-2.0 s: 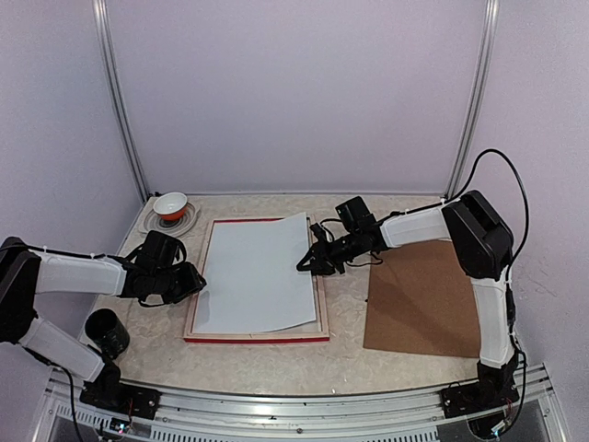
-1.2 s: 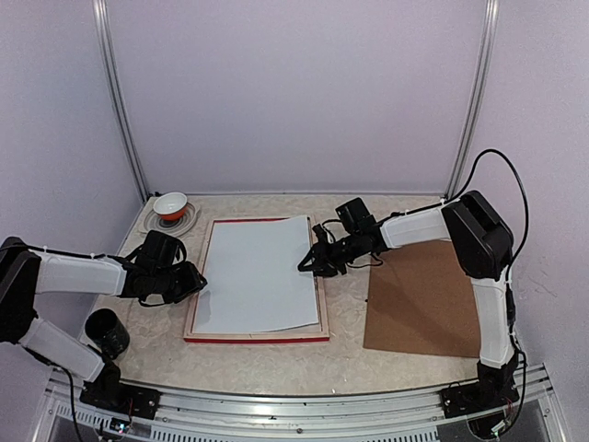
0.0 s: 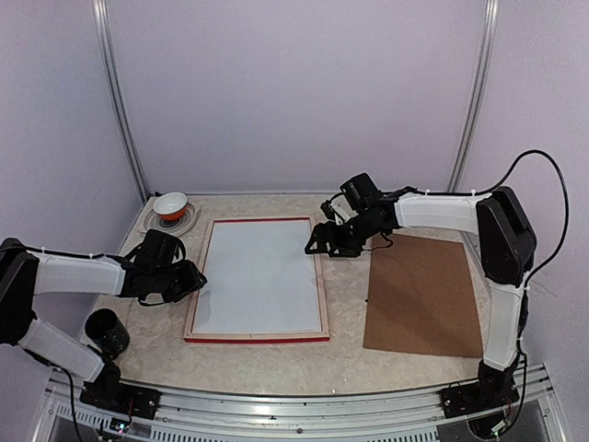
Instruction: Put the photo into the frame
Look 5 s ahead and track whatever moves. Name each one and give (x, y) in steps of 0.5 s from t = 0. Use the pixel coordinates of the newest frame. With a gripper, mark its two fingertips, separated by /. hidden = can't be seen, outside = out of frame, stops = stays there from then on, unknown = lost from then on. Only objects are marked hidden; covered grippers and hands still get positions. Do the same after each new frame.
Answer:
brown backing board: (421, 292) (421, 292) (421, 292) (421, 292) (421, 292) (421, 292) (419, 292) (409, 292) (404, 292) stops
robot's left gripper: (193, 287)/(205, 280) (195, 269)/(219, 256) (244, 244)/(274, 236) (295, 255)/(326, 256) (329, 263)/(358, 267) (339, 271)/(367, 277) (341, 278)/(369, 284) (337, 280)/(366, 284) (340, 285)/(369, 289) (343, 287)/(372, 289) (342, 285)/(372, 283)
robot's right gripper: (307, 251)/(329, 255) (356, 244)/(381, 252) (404, 245)/(428, 260) (441, 251)/(464, 270) (456, 264)/(477, 285) (462, 266)/(483, 287) (453, 267)/(471, 288) (444, 262)/(459, 284) (442, 262)/(456, 283) stops

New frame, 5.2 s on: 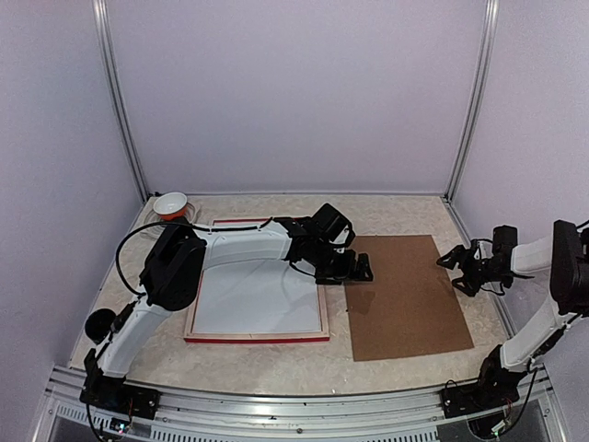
brown backing board: (399, 293) (398, 292) (398, 287) (397, 280) (398, 274) (394, 269) (385, 264) (375, 258) (367, 255) (359, 252) (354, 251)
robot's left gripper: (341, 284)/(371, 280) (341, 284)/(370, 277) (339, 282)/(368, 275) (336, 280)/(365, 272) (337, 279)/(365, 271) (336, 280)/(364, 271) (329, 276)/(357, 267) (328, 264)/(356, 253) (310, 261)/(336, 246) (314, 249)/(337, 232) (311, 238)/(329, 217)
robot's right gripper: (438, 261)/(451, 282) (436, 259)/(449, 279) (437, 245)/(449, 266) (439, 234)/(448, 255) (437, 217)/(442, 238) (431, 207)/(431, 230) (418, 195)/(415, 218) (399, 186)/(394, 208) (382, 186)/(378, 209) (372, 182)/(368, 205) (363, 185)/(360, 207)

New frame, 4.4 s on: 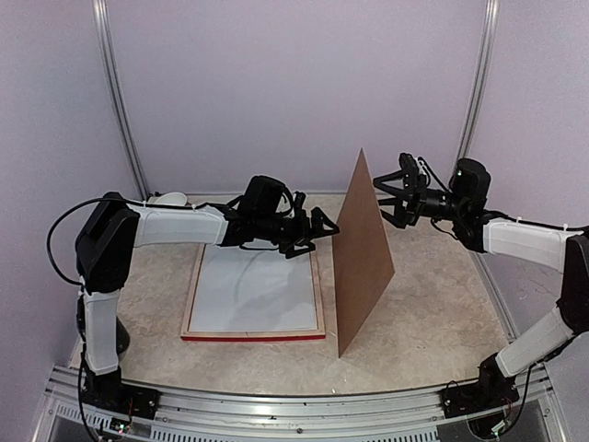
brown backing board: (360, 252) (355, 252) (349, 251) (344, 250) (335, 250) (324, 251) (314, 254) (302, 260) (293, 273) (287, 281) (282, 287)
robot's left gripper: (315, 249)/(337, 231) (310, 240)/(328, 219) (314, 233)/(329, 210) (317, 219)/(327, 196) (320, 215)/(328, 191) (317, 204)/(324, 180) (307, 211)/(314, 186) (294, 221)/(303, 196) (274, 240)/(287, 216) (257, 252)/(271, 226) (242, 261)/(257, 236)
robot's right gripper: (374, 183)/(369, 206) (364, 184)/(360, 207) (358, 181)/(353, 203) (354, 183)/(349, 206) (345, 186)/(341, 208) (330, 201)/(327, 226) (323, 209)/(320, 233) (313, 222)/(312, 247) (310, 231)/(312, 255) (299, 246)/(307, 268) (309, 240)/(324, 257)

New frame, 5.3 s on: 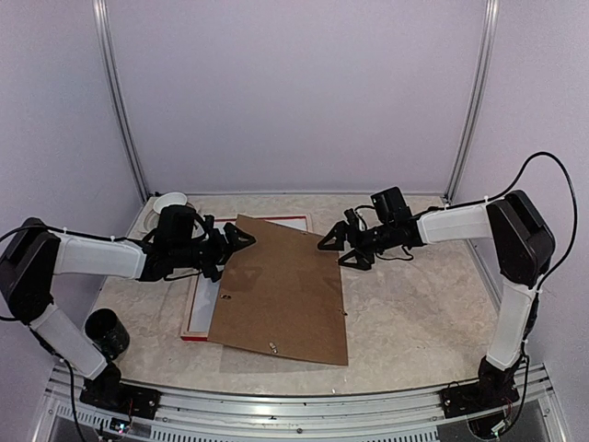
robot's left gripper: (237, 265)/(254, 240) (234, 268)/(252, 244) (232, 276)/(251, 252) (232, 281)/(251, 258) (234, 285)/(253, 262) (236, 280)/(255, 257) (229, 271)/(251, 250) stops
robot's right gripper: (319, 247)/(338, 263) (324, 256)/(346, 270) (323, 261)/(346, 275) (321, 258)/(343, 271) (318, 251)/(340, 265) (319, 249)/(343, 262) (325, 249)/(349, 261) (327, 229)/(351, 241) (326, 231)/(350, 243) (324, 235)/(349, 246) (322, 233)/(345, 244)

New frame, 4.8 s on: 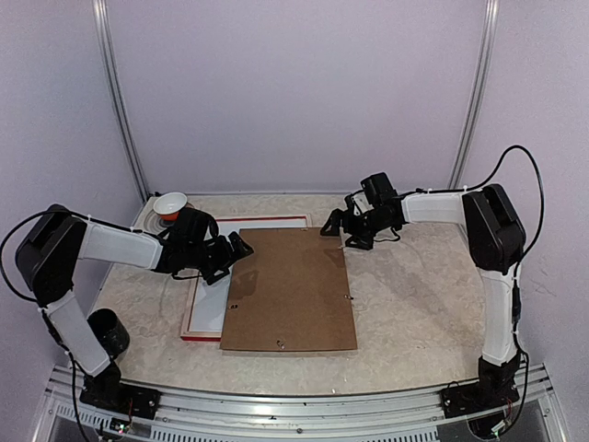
robot's right gripper: (323, 233)/(347, 244) (322, 232)/(345, 243) (320, 230)/(343, 242) (318, 229)/(340, 241) (319, 231)/(341, 241) (327, 246)/(351, 252) (329, 268)/(353, 268) (326, 281)/(350, 278) (325, 292)/(349, 288) (325, 300)/(348, 296) (323, 302)/(346, 297)

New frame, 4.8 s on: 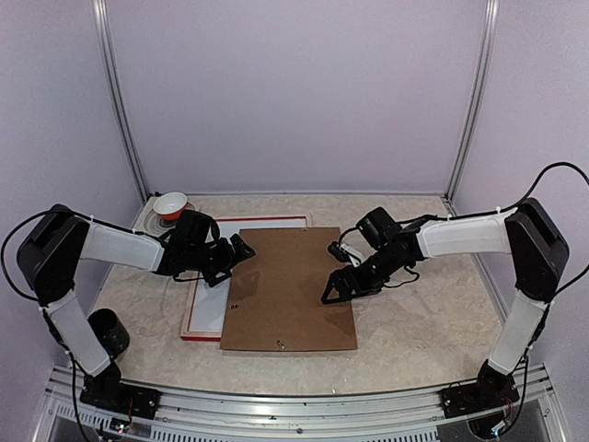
robot's right gripper: (323, 302)/(346, 297) (322, 301)/(345, 296) (330, 277)/(355, 275) (329, 273)/(355, 274) (322, 269)/(347, 271) (323, 269)/(348, 271) (322, 270)/(347, 271) (325, 270)/(351, 271) (322, 271)/(347, 273) (320, 270)/(345, 273) (317, 267)/(342, 271)

